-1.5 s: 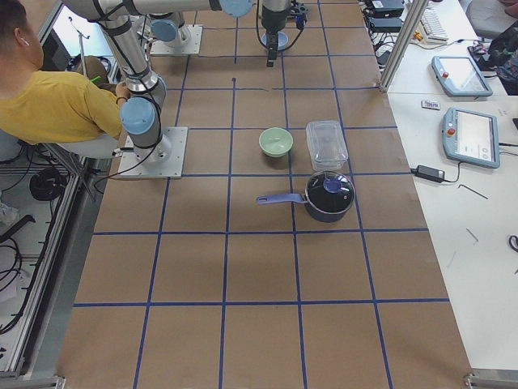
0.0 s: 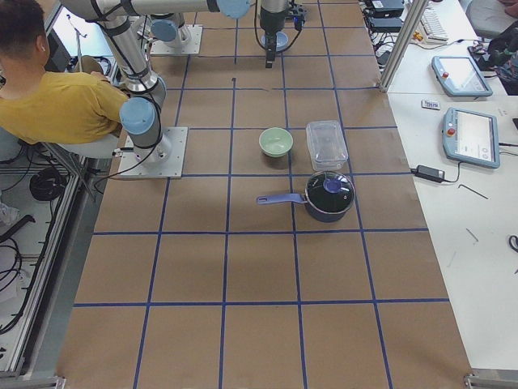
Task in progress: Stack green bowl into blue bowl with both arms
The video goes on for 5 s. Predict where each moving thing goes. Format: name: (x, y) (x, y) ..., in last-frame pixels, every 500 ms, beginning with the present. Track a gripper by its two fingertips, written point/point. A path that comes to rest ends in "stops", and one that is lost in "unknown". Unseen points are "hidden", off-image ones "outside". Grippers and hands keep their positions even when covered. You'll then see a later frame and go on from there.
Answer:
blue bowl: (275, 41) (275, 41) (275, 41) (275, 41) (275, 41) (275, 41) (275, 41) (275, 41) (278, 47) (281, 54) (282, 64)
robot's left gripper: outside outside outside outside outside outside/(280, 1) (277, 15)/(280, 23) (272, 34)/(274, 40) (274, 38)/(274, 40) (276, 42)/(276, 43) (275, 60)/(275, 60)
robot's right gripper: (268, 51)/(269, 68) (268, 51)/(269, 68) (268, 52)/(269, 68) (268, 52)/(269, 68) (268, 51)/(269, 68) (268, 52)/(269, 68) (268, 52)/(269, 68) (268, 52)/(269, 68) (269, 53)/(270, 70) (272, 63)/(272, 80) (276, 86)/(277, 102)

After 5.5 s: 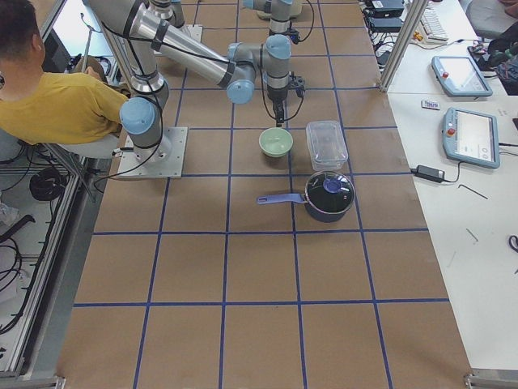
green bowl: (276, 142) (276, 142) (276, 142) (277, 135) (281, 117) (284, 98) (286, 85) (287, 79) (287, 73) (286, 77) (285, 79)
robot's left gripper: (273, 72)/(273, 72) (280, 74)/(280, 74) (282, 70)/(284, 72) (288, 33)/(290, 41) outside/(282, 2) outside outside stops
robot's right gripper: (276, 111)/(279, 127) (277, 122)/(281, 137) (273, 127)/(278, 141) (275, 134)/(277, 139) (282, 124)/(282, 125) (286, 93)/(286, 94) (288, 73)/(288, 73) (292, 65)/(291, 66) (290, 68)/(290, 68) stops

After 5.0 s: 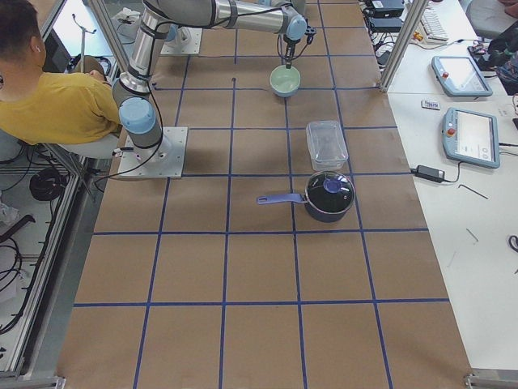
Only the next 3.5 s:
robot's right gripper: (289, 69)/(288, 70) (290, 67)/(289, 70) (300, 57)/(297, 69) (302, 55)/(301, 69) (283, 61)/(285, 77) (272, 63)/(273, 79) stops

